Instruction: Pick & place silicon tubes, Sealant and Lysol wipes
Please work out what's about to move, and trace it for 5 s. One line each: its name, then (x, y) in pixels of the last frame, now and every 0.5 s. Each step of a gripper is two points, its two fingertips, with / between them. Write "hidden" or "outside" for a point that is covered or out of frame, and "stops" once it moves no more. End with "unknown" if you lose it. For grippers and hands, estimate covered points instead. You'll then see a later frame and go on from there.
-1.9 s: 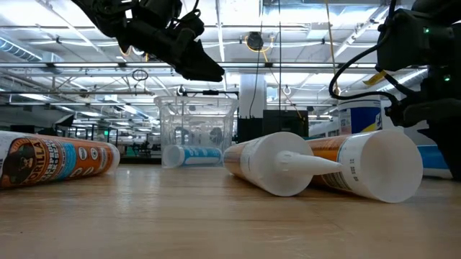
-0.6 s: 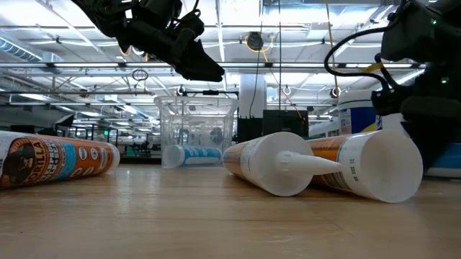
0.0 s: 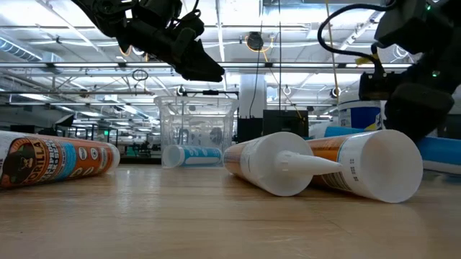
blue and white silicone tube: (406, 149) (388, 138) (369, 126) (350, 113) (331, 100) (325, 84) (326, 65) (329, 48) (331, 36) (334, 30) (337, 24)
robot's left gripper: (222, 79)/(224, 73) (222, 79)/(224, 73) (222, 79)/(224, 73) (222, 80)/(224, 73) (222, 80)/(224, 73) (222, 80)/(224, 73) (221, 81)/(224, 74) (221, 81)/(225, 73) (221, 80)/(225, 72) (224, 73)/(229, 63) (221, 62)/(214, 42)
robot's right gripper: (375, 159)/(376, 160) (354, 145)/(353, 147) (335, 125)/(331, 129) (322, 120)/(319, 122) (309, 102)/(305, 107) (305, 85)/(300, 90) (309, 59)/(302, 66) (310, 52)/(304, 57) (317, 32)/(310, 39) (320, 6)/(312, 15) (322, 8)/(314, 17)

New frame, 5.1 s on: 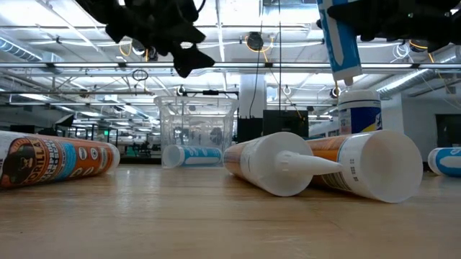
blue and white silicone tube: (338, 23) (338, 24) (338, 24) (328, 30) (308, 36) (295, 33) (279, 35) (257, 37) (249, 30) (241, 39) (239, 40)
robot's left gripper: (214, 63)/(204, 40) (233, 24)/(232, 4) (187, 42)/(190, 25) (156, 45)/(149, 22) (177, 32)/(172, 15) (214, 30)/(214, 15) (237, 24)/(237, 8) (239, 19)/(238, 1) stops
robot's right gripper: (322, 9)/(314, 19) (322, 10)/(314, 20) (322, 11)/(314, 20) (314, 18)/(308, 27) (290, 27)/(286, 37) (278, 22)/(275, 33) (261, 23)/(259, 33) (240, 24)/(237, 34) (231, 14)/(228, 25) (224, 23)/(222, 33) (222, 24)/(220, 34)

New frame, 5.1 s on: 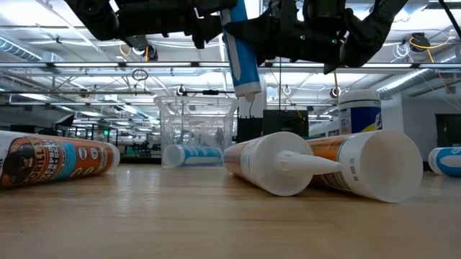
blue and white silicone tube: (239, 40) (238, 43) (230, 31) (227, 30) (225, 32) (215, 30) (199, 42) (194, 78) (200, 107) (202, 115) (201, 122)
robot's left gripper: (238, 20)/(238, 2) (239, 16)/(238, 5) (216, 11)/(216, 1) (211, 8)/(211, 1) (210, 11)/(210, 4) (204, 8)/(205, 1) (187, 24)/(193, 21) (185, 63)/(193, 58) (201, 95)/(207, 88) (203, 105)/(213, 94) (205, 100)/(216, 87)
robot's right gripper: (222, 24)/(220, 34) (222, 29)/(219, 40) (221, 38)/(219, 49) (220, 43)/(220, 53) (220, 52)/(221, 64) (231, 51)/(233, 65) (242, 80)/(245, 89) stops

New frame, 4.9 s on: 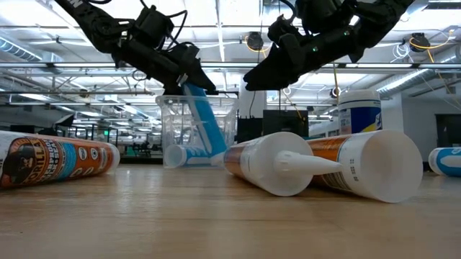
blue and white silicone tube: (204, 122) (192, 125) (212, 145) stops
blue and white silicone tube: (456, 163) (456, 163) (456, 163) (456, 163) (458, 163) (459, 163) (460, 163) (446, 163) (430, 163) stops
robot's left gripper: (205, 102)/(216, 90) (196, 91)/(209, 79) (207, 81)/(216, 68) (220, 58)/(219, 45) (220, 60)/(218, 49) (220, 61)/(217, 52) (216, 70)/(211, 64) (217, 68)/(212, 62) (219, 63)/(214, 58) stops
robot's right gripper: (241, 77)/(243, 86) (241, 79)/(244, 88) (242, 81)/(245, 89) (285, 78)/(279, 89) (437, 119)/(451, 121) outside outside (419, 180)/outside (409, 194)/outside (416, 194)/outside (422, 194)/(454, 192)

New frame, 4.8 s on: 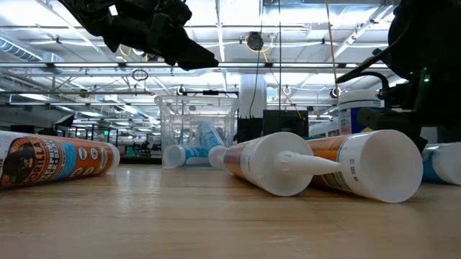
blue and white silicone tube: (429, 163) (431, 163) (433, 163) (431, 162) (413, 157) (372, 144) (342, 133) (317, 125) (288, 111) (270, 100) (252, 84)
robot's left gripper: (219, 64)/(214, 58) (219, 63)/(214, 58) (219, 63)/(214, 58) (219, 63)/(214, 58) (219, 63)/(214, 58) (219, 63)/(214, 58) (219, 63)/(214, 58) (219, 63)/(214, 59) (219, 64)/(214, 59) (218, 66)/(213, 62) (209, 75)/(213, 74)
robot's right gripper: (421, 194)/(456, 192) (421, 195)/(452, 192) (420, 196)/(444, 191) (405, 189)/(426, 185) (370, 167)/(386, 169) (350, 152)/(365, 153) (326, 142)/(338, 142) (302, 135)/(313, 133) (281, 123)/(291, 121) (264, 108)/(274, 104) (248, 101)/(258, 102)

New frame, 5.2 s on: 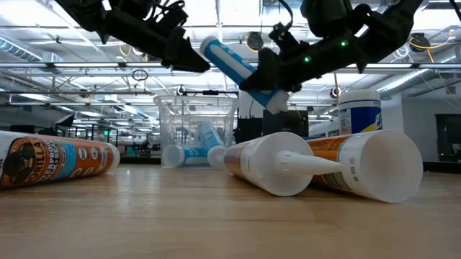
blue and white silicone tube: (244, 75) (228, 42) (210, 59) (192, 77) (182, 86) (180, 89) (182, 90) (180, 71) (178, 36) (183, 39) (187, 40)
robot's left gripper: (206, 71)/(210, 69) (184, 50)/(186, 46) (167, 47)/(171, 41) (168, 50)/(171, 44) (167, 52)/(170, 46) (167, 53)/(170, 47) (167, 53)/(170, 47) (161, 63)/(167, 58) (167, 29)/(171, 18) (181, 28)/(184, 14) (188, 20)/(189, 11)
robot's right gripper: (238, 85)/(247, 88) (223, 52)/(229, 59) (200, 41)/(207, 49) (177, 74)/(185, 81) (172, 84)/(181, 91) (174, 92)/(184, 98) (175, 94)/(186, 99) (175, 84)/(186, 88) (168, 46)/(178, 51) (166, 49)/(176, 53) (166, 52)/(177, 57)

